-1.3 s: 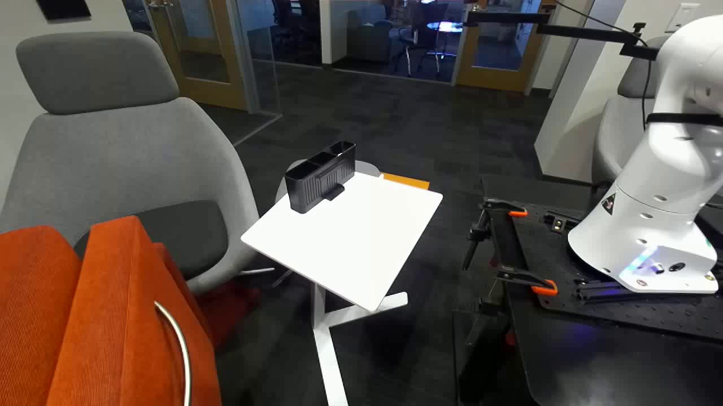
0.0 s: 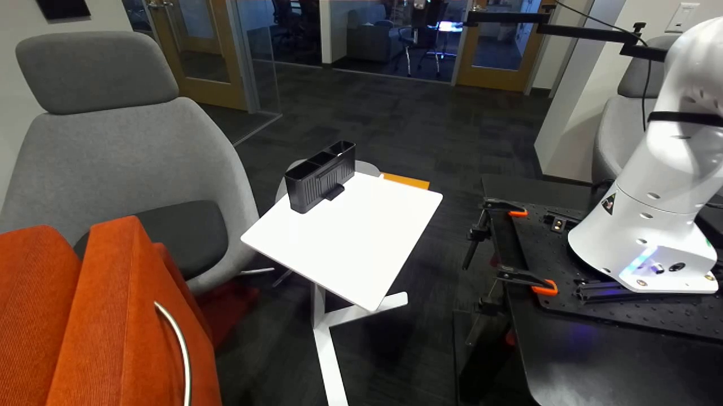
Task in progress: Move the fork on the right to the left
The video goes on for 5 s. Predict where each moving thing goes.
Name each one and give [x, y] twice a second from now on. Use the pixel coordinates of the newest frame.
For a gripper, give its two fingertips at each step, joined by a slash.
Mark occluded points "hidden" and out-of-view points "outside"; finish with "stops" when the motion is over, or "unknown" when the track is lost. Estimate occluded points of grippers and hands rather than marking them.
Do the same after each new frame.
white plastic fork: [372, 192] [372, 192] [372, 192] [372, 192] [372, 192] [372, 192] [372, 192] [372, 192] [369, 189] [361, 192] [348, 202]
gripper: [428, 24]/[417, 24] [411, 75]/[386, 79] [414, 101]/[387, 106] [414, 127]/[384, 130] [407, 160]/[377, 159] [396, 172]/[367, 171] [390, 183]/[363, 182] [383, 188]/[363, 188] [371, 186]/[367, 186] [371, 178]/[367, 178] [366, 183]/[361, 183]

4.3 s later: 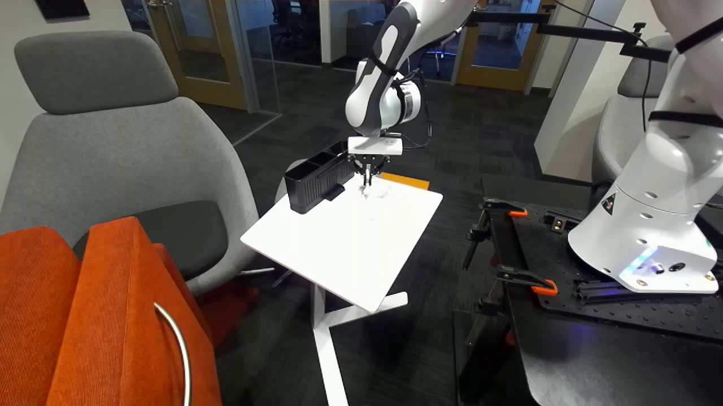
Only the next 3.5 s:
white plastic fork: [367, 187] [354, 198] [341, 208] [333, 217] [328, 219] [312, 230] [308, 237] [308, 238]
gripper: [370, 183]/[366, 183] [372, 177]/[368, 176] [351, 199]/[347, 199] [337, 213]/[332, 212] [333, 210]/[328, 210] [316, 224]/[311, 223] [315, 229]/[298, 225] [318, 200]/[281, 191]

